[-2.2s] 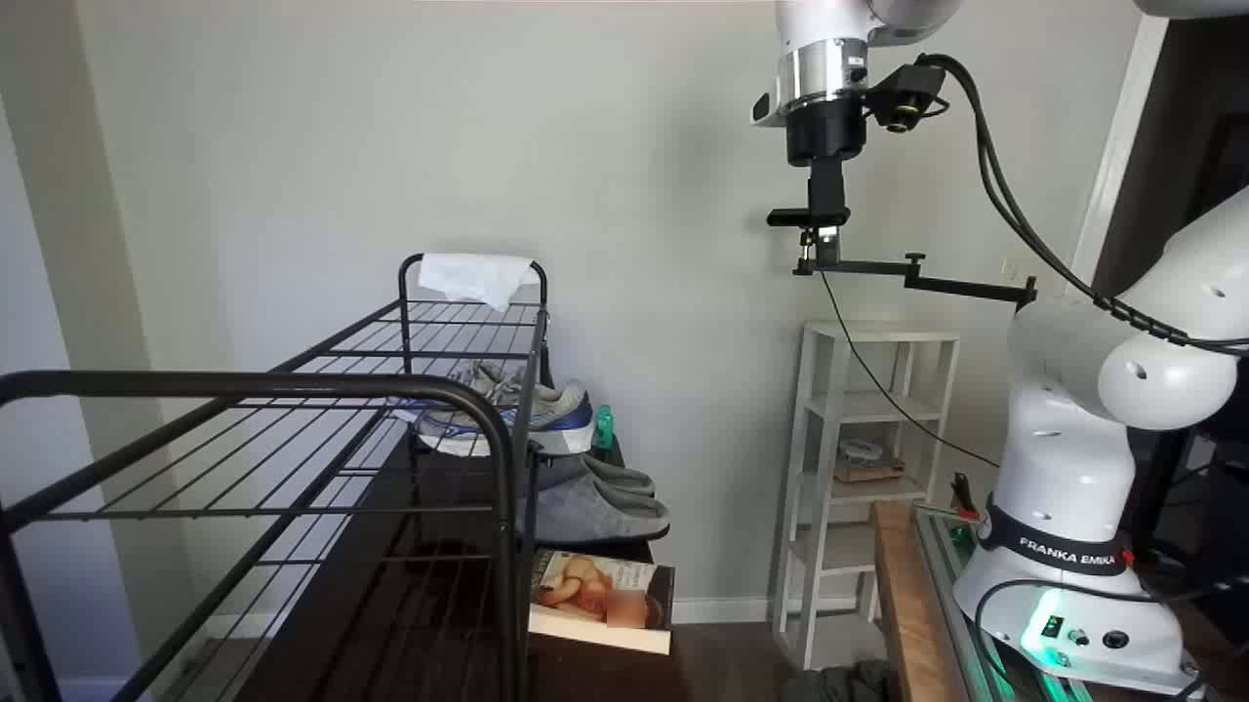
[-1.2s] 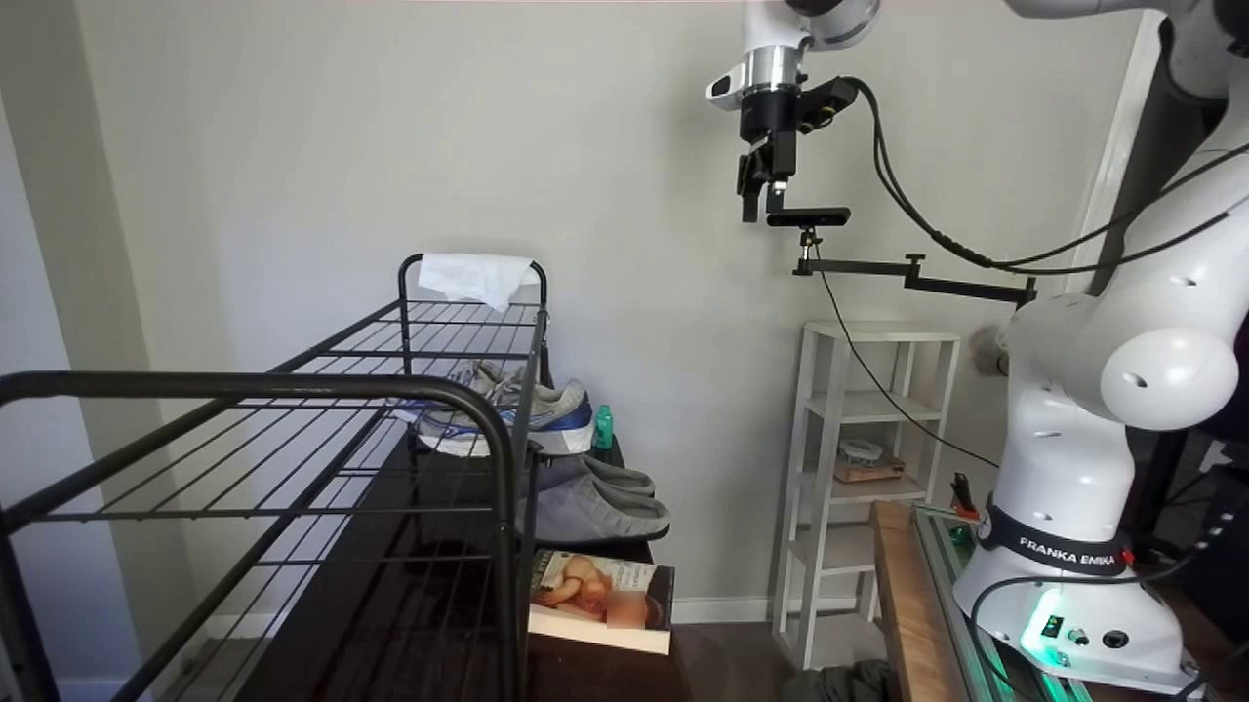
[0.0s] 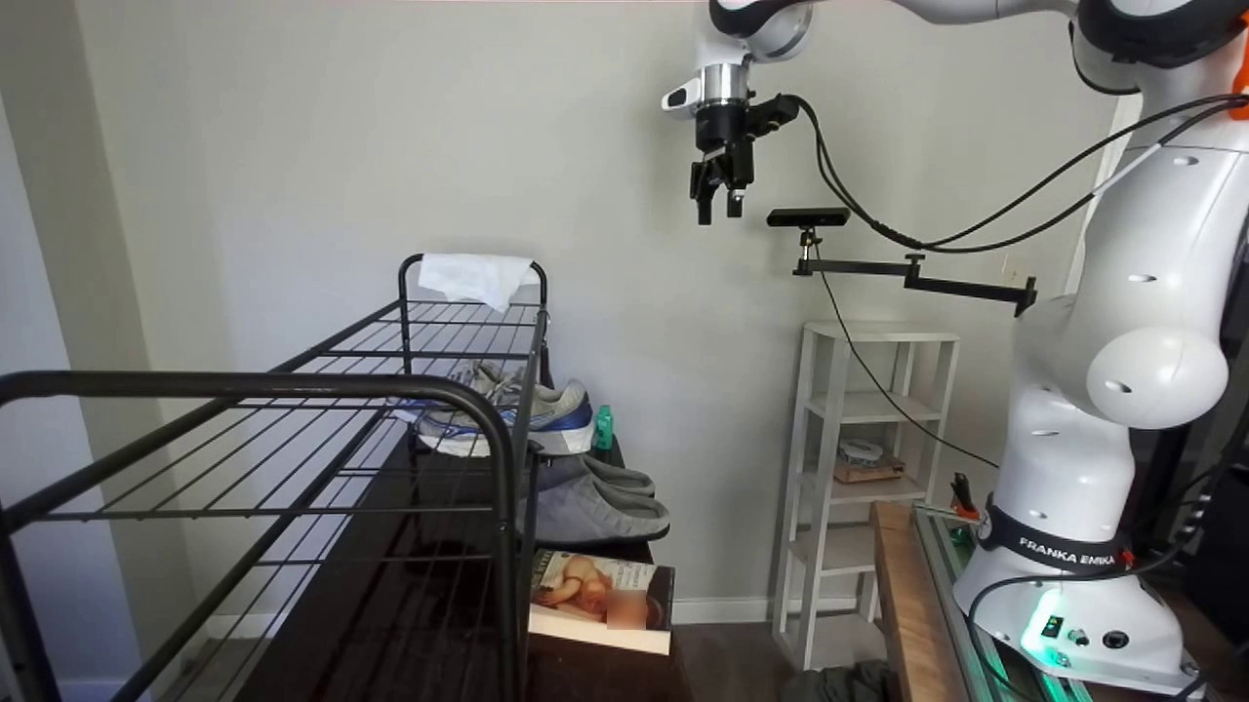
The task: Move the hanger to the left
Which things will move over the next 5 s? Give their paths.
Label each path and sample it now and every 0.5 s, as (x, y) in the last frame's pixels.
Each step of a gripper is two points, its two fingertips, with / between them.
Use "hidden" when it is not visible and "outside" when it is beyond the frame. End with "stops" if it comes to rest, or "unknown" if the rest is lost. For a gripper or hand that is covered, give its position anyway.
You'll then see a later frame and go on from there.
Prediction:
gripper: (707, 226)/(733, 220) (664, 225)/(696, 226) (617, 253)/(646, 256) (604, 259)/(631, 264) (577, 289)/(605, 295) (547, 306)/(573, 315) (538, 307)/(559, 320) (537, 304)/(550, 319) (543, 306)/(551, 321) (549, 312)/(552, 320) (552, 325)/(554, 329)

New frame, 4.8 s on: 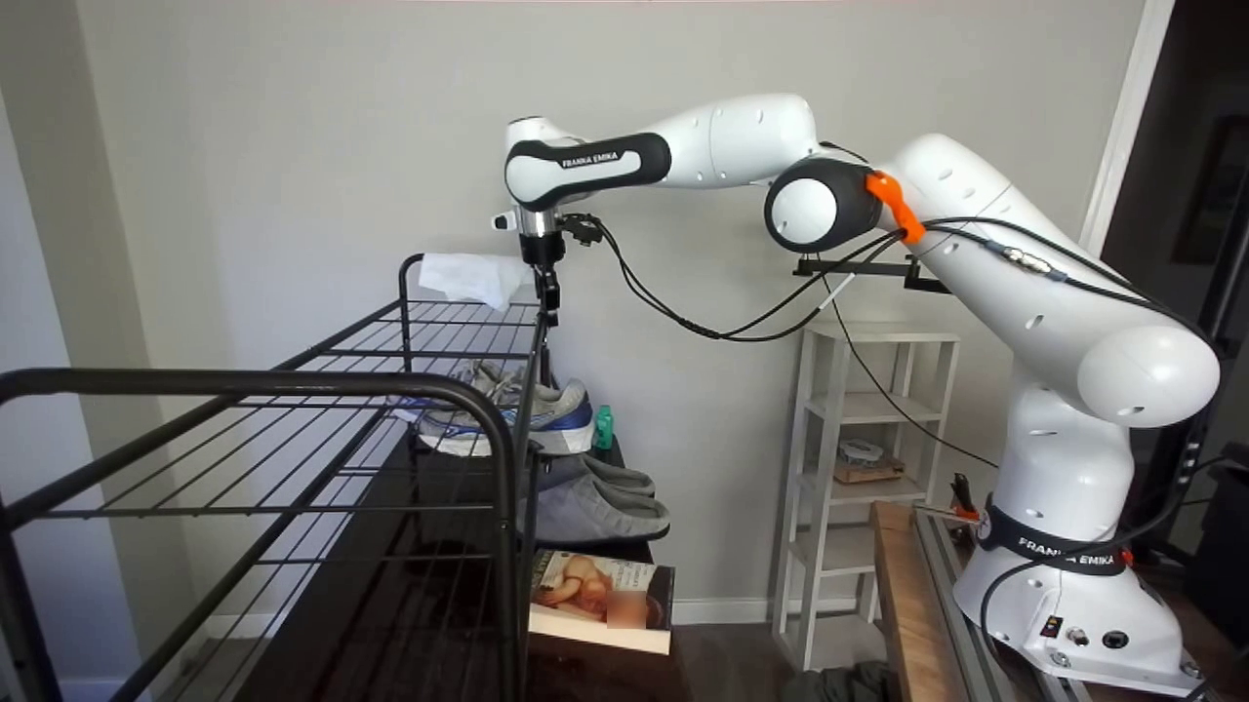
dark wooden hanger: (543, 386) (543, 386) (543, 386) (543, 386) (543, 386) (547, 382) (559, 368) (590, 363) (631, 386) (642, 411) (632, 430)
gripper: (552, 323)/(554, 326) (553, 317)/(556, 327) (558, 309)/(558, 324) (553, 321)/(553, 330) (553, 324)/(553, 326) (553, 324)/(554, 325) (557, 296)/(558, 297) (596, 296)/(597, 297) (626, 304)/(628, 303) (613, 337)/(616, 336) (609, 340)/(612, 340)

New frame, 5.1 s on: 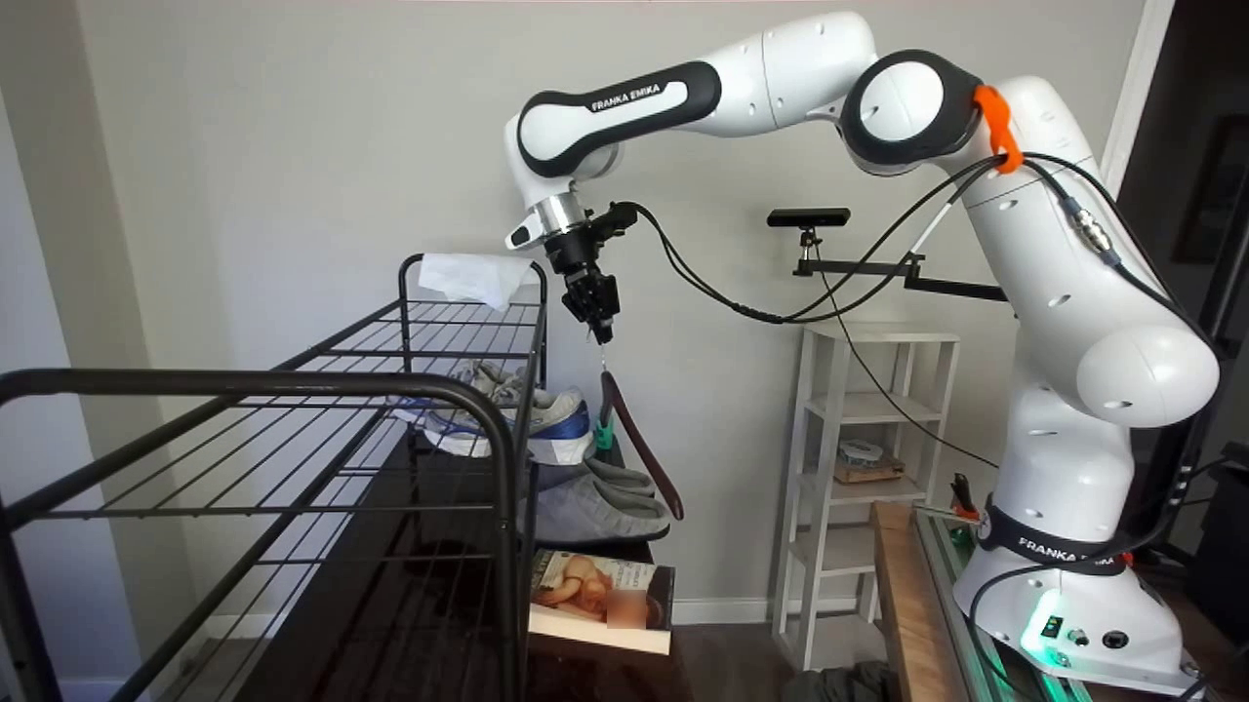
dark wooden hanger: (630, 433) (612, 468) (616, 494) (697, 528) (664, 544) (633, 573) (622, 580) (572, 590) (557, 582) (554, 571) (538, 566)
gripper: (607, 343)/(609, 342) (600, 358)/(602, 359) (615, 371)/(617, 372) (689, 406)/(693, 408) (667, 406)/(671, 408) (619, 436)/(624, 438) (621, 453)/(626, 456) (575, 466)/(578, 471) (577, 456)/(580, 461) (560, 396)/(563, 401) (524, 420)/(527, 425)

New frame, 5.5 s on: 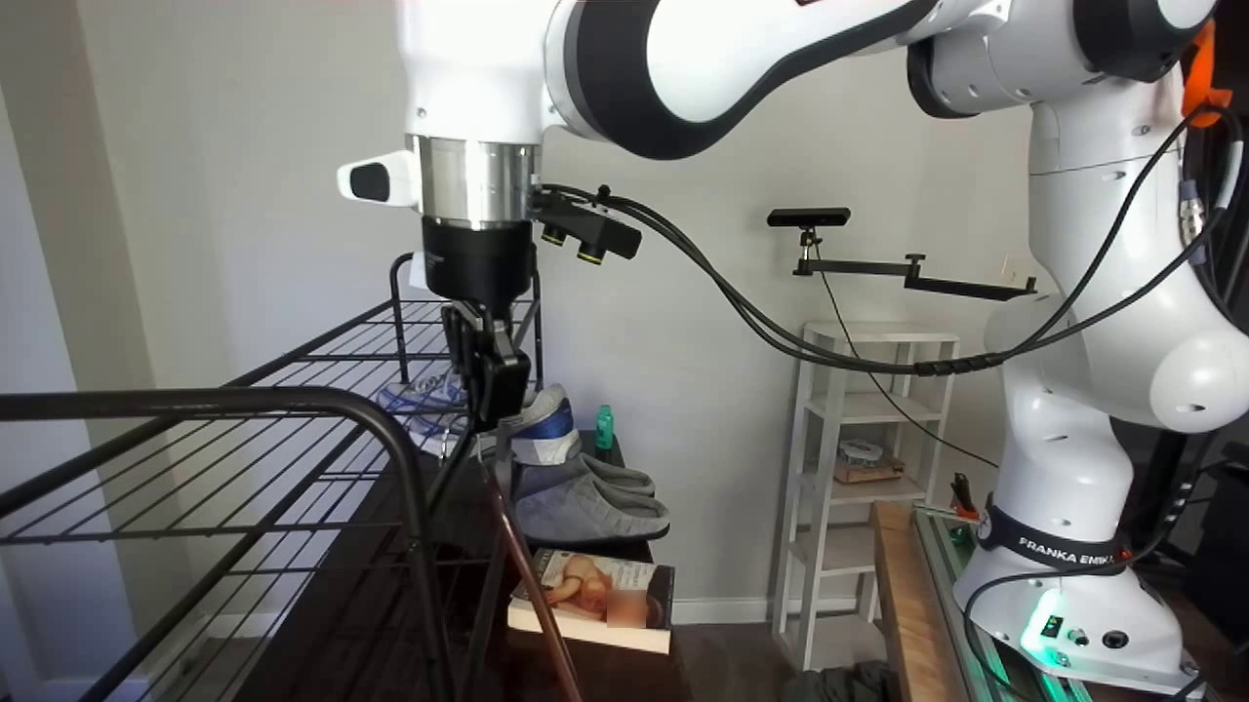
dark wooden hanger: (521, 562) (510, 569) (492, 575) (472, 579) (488, 578) (524, 581) (579, 590) (574, 581) (569, 531) (628, 493) (610, 494)
gripper: (479, 426)/(482, 431) (471, 429)/(475, 434) (468, 433)/(472, 439) (478, 446)/(481, 452) (508, 468)/(511, 475) (531, 456)/(534, 464) (589, 472)/(593, 480) (577, 465)/(580, 472) (567, 393)/(568, 397) (626, 332)/(628, 332) (606, 342)/(607, 343)

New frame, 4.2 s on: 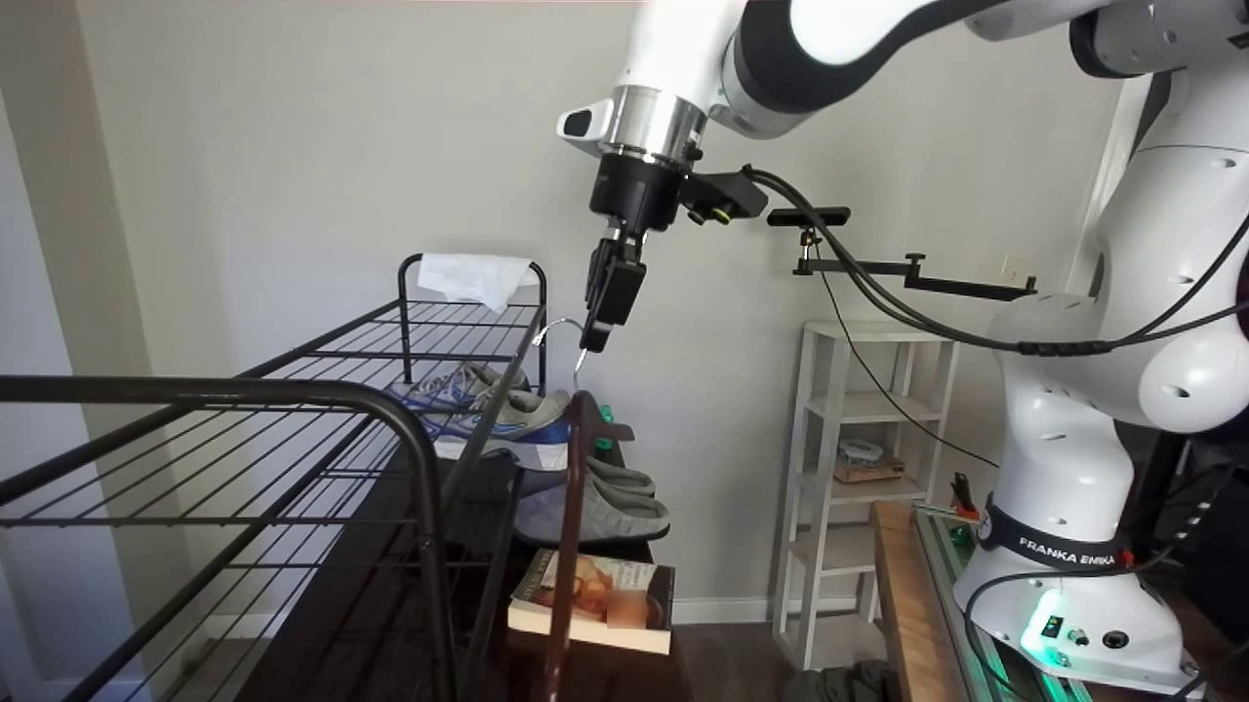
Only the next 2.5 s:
dark wooden hanger: (574, 497) (653, 492) (582, 495) (540, 512) (498, 529) (470, 540)
gripper: (587, 350)/(588, 352) (635, 336)/(637, 337) (583, 350)/(584, 350) (538, 358)/(538, 359) (523, 349)/(516, 349) (552, 345)/(560, 346)

